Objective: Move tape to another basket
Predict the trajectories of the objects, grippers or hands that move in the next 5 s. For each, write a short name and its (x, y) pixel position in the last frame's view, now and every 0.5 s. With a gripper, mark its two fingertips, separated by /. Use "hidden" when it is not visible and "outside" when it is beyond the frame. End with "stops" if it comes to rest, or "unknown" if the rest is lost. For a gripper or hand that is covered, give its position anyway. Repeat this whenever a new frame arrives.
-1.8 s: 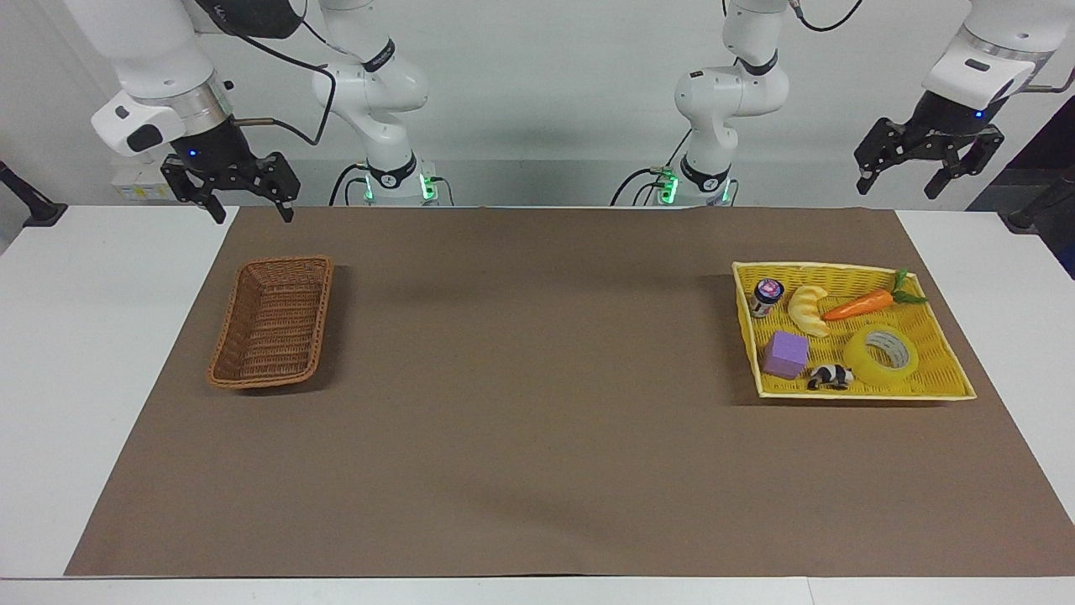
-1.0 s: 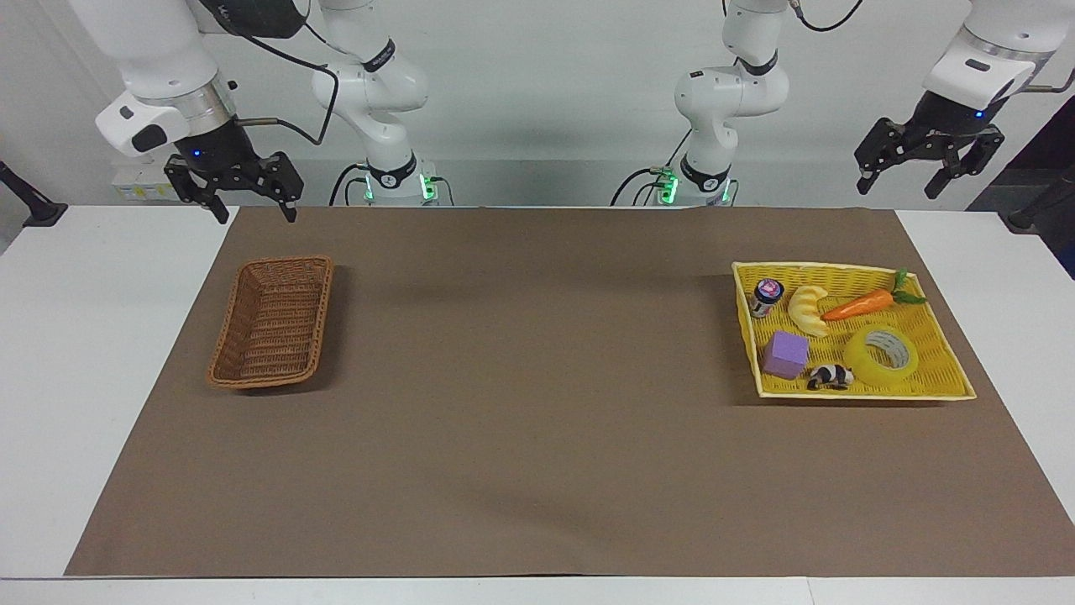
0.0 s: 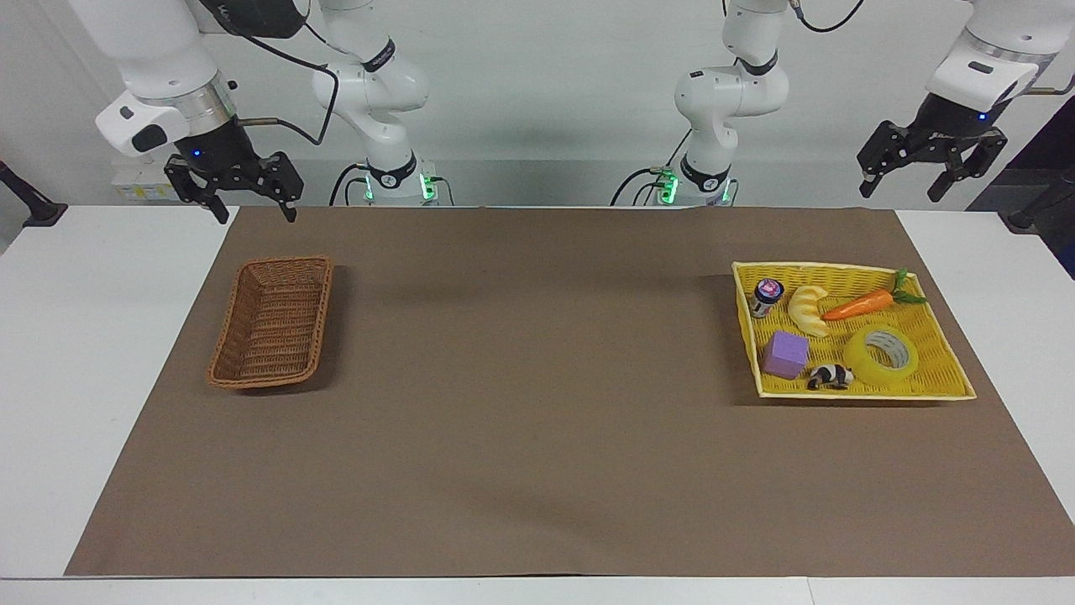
yellow tape roll: (880, 353) (880, 353) (880, 353) (880, 353) (880, 353) (880, 353) (876, 349) (879, 346) (868, 339) (782, 309) (685, 294)
robot's left gripper: (870, 194)/(933, 197) (895, 214)/(958, 218) (902, 257)/(961, 262) (896, 298)/(950, 301) (894, 335)/(945, 337) (887, 347)/(931, 349) (888, 348)/(910, 349) (908, 348)/(920, 349) (890, 312)/(902, 314) (792, 311)/(803, 313) (686, 297)/(697, 299)
robot's right gripper: (228, 220)/(290, 219) (227, 221)/(290, 220) (228, 222)/(291, 220) (227, 222)/(290, 220) (225, 222)/(288, 221) (224, 222)/(286, 221) (221, 222)/(284, 221) (223, 222)/(286, 221) (225, 222)/(287, 221) (277, 235)/(333, 224) (361, 278)/(407, 261)

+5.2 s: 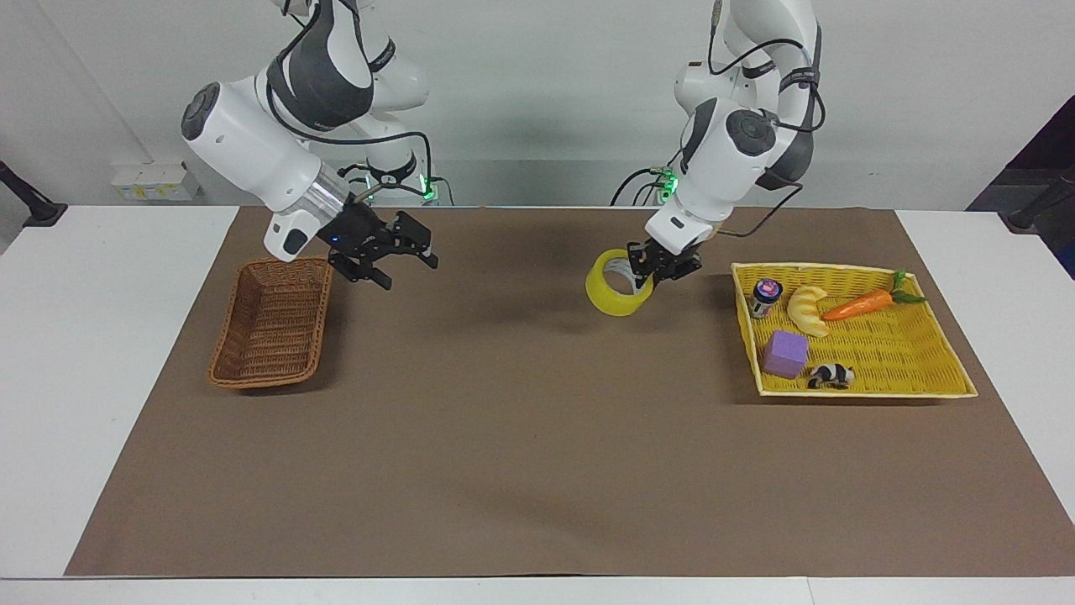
yellow tape roll: (618, 282) (566, 281) (553, 284) (534, 291) (526, 300) (515, 303) (503, 310) (493, 313) (482, 310) (433, 302) (379, 299)
robot's left gripper: (642, 288)/(653, 289) (587, 283)/(597, 284) (558, 290)/(567, 290) (549, 298)/(558, 298) (544, 300)/(554, 300) (542, 303)/(565, 302) (580, 283)/(622, 286) (668, 278)/(717, 281) (786, 272)/(840, 282) (872, 205)/(938, 211) (878, 196)/(945, 203)
robot's right gripper: (391, 285)/(433, 266) (454, 313)/(492, 292) (483, 321)/(514, 299) (497, 312)/(527, 288) (513, 307)/(527, 296) (516, 305)/(523, 300) (519, 303)/(519, 303) (515, 304)/(515, 304) (498, 303)/(498, 303) (457, 295)/(457, 295) (403, 294)/(403, 294)

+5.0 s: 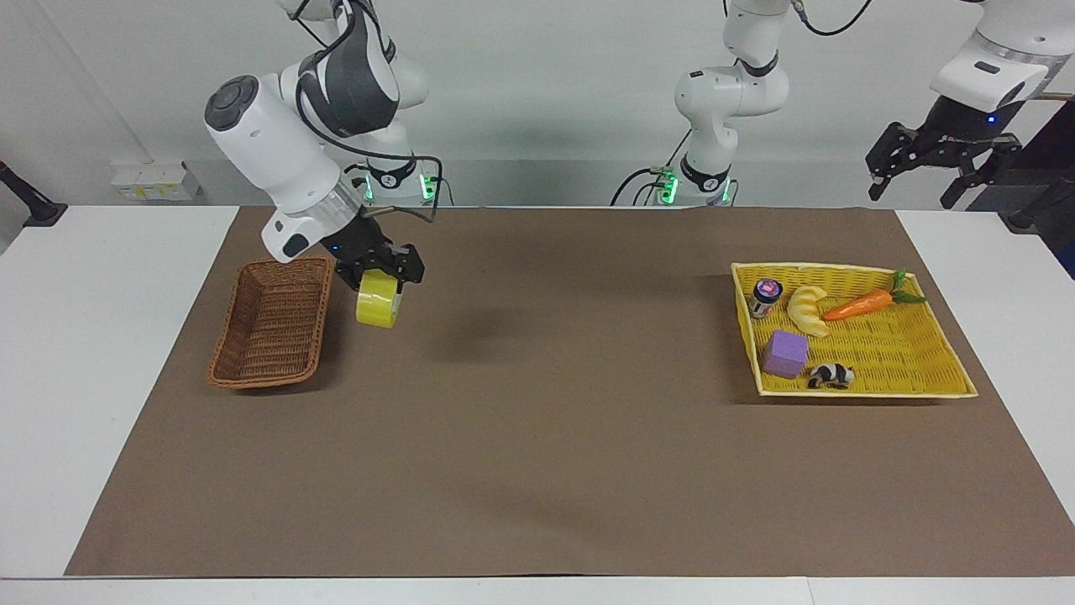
yellow tape roll: (380, 299) (336, 297) (288, 293) (269, 292) (273, 304) (291, 308) stops
robot's right gripper: (404, 294)/(404, 294) (337, 292)/(337, 292) (304, 290)/(304, 290) (289, 297)/(289, 297) (270, 300)/(298, 307) (242, 293)/(288, 302) (217, 297)/(270, 305) (220, 272)/(279, 277) (220, 222)/(283, 225) (226, 222)/(288, 224) (235, 219)/(298, 221)

